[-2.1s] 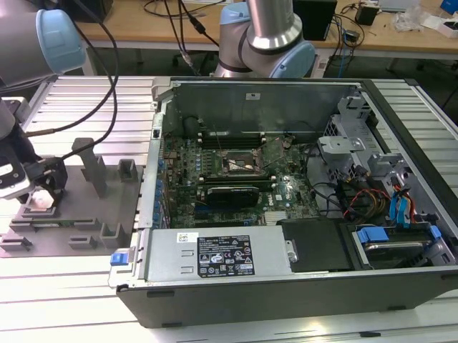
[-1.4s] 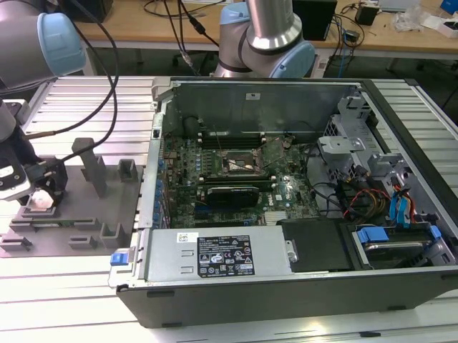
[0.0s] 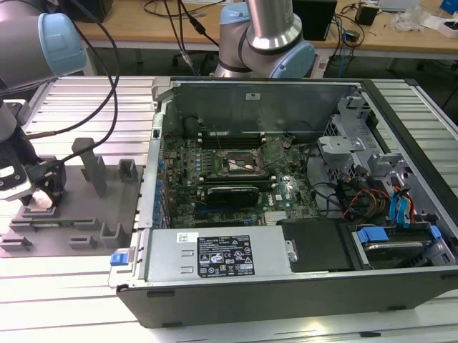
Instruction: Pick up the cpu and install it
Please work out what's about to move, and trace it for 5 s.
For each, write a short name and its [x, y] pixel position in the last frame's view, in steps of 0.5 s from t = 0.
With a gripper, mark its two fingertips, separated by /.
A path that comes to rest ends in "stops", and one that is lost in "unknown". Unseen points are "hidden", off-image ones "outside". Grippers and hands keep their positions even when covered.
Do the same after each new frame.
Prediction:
square silver CPU: [40, 201] [40, 201] [40, 201] [40, 201] [39, 199] [38, 198] [38, 196] [37, 195] [37, 195] [37, 195] [34, 192]

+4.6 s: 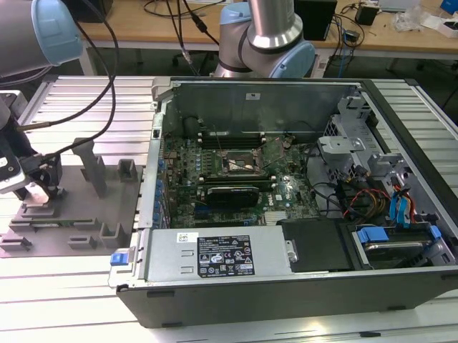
square silver CPU: [37, 195] [33, 191] [30, 187] [27, 183] [24, 178] [20, 174] [16, 170] [13, 165] [10, 162] [8, 159] [6, 156]
gripper: [53, 196]/[28, 198] [52, 194]/[26, 196] [49, 190]/[23, 191] [45, 185]/[19, 186] [42, 180]/[15, 181] [39, 176]/[11, 177] [36, 172]/[7, 173] [32, 167]/[3, 168] [30, 163]/[0, 164] [28, 161]/outside [26, 158]/outside

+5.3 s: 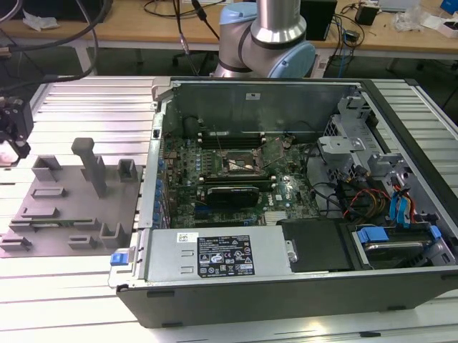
square silver CPU: [5, 154] [4, 153] [4, 152] [3, 150] hidden hidden hidden hidden [0, 121] [2, 121] [9, 123]
gripper: [25, 156]/outside [24, 155]/outside [24, 155]/outside [25, 154]/outside [19, 146]/outside [12, 135]/outside [6, 126]/outside [5, 123]/outside [10, 123]/outside [19, 123]/outside [31, 124]/outside

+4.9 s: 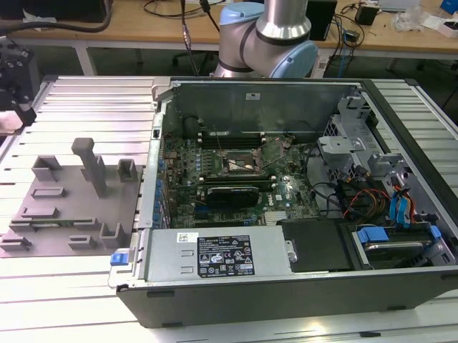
square silver CPU: [6, 123] [19, 124] [31, 125] [44, 126] [56, 127] [72, 127] [89, 128] [107, 128] [124, 129] [141, 129] [157, 130]
gripper: [29, 124]/outside [42, 125]/[8, 126] [52, 126]/[18, 127] [66, 127]/[32, 128] [79, 128]/[45, 129] [91, 129]/[58, 130] [108, 129]/[75, 130] [125, 130]/[92, 131] [144, 131]/[111, 131] [159, 131]/[127, 132] [173, 132]/[141, 132]

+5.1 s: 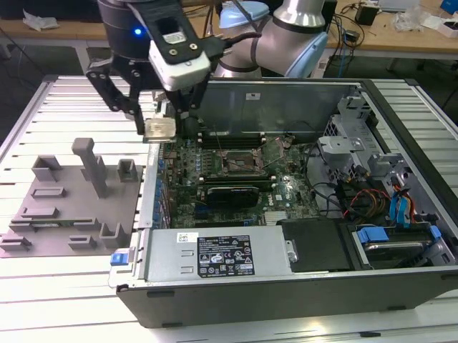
square silver CPU: [160, 130] [175, 130] [190, 130] [204, 131] [217, 131] [224, 133] [227, 134] [227, 135] [229, 138] [232, 140] [235, 140]
gripper: [176, 132]/[144, 133] [190, 132]/[159, 133] [205, 132]/[173, 133] [221, 132]/[190, 133] [232, 132]/[202, 133] [239, 134]/[209, 135] [241, 135]/[211, 136] [241, 136]/[211, 136] [241, 139]/[211, 140] [245, 142]/[216, 143] [248, 143]/[220, 144]

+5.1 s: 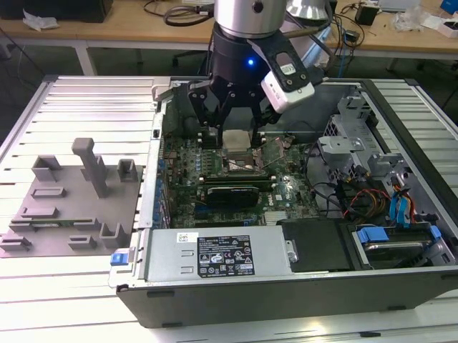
square silver CPU: [236, 140] [239, 140] [242, 140] [244, 139] [246, 138] [247, 136] [248, 135] [248, 134] stops
gripper: [249, 143]/[220, 144] [252, 142]/[224, 143] [255, 142]/[227, 143] [256, 141]/[230, 142] [258, 140]/[231, 141] [259, 138]/[233, 139] [260, 136]/[235, 137] stops

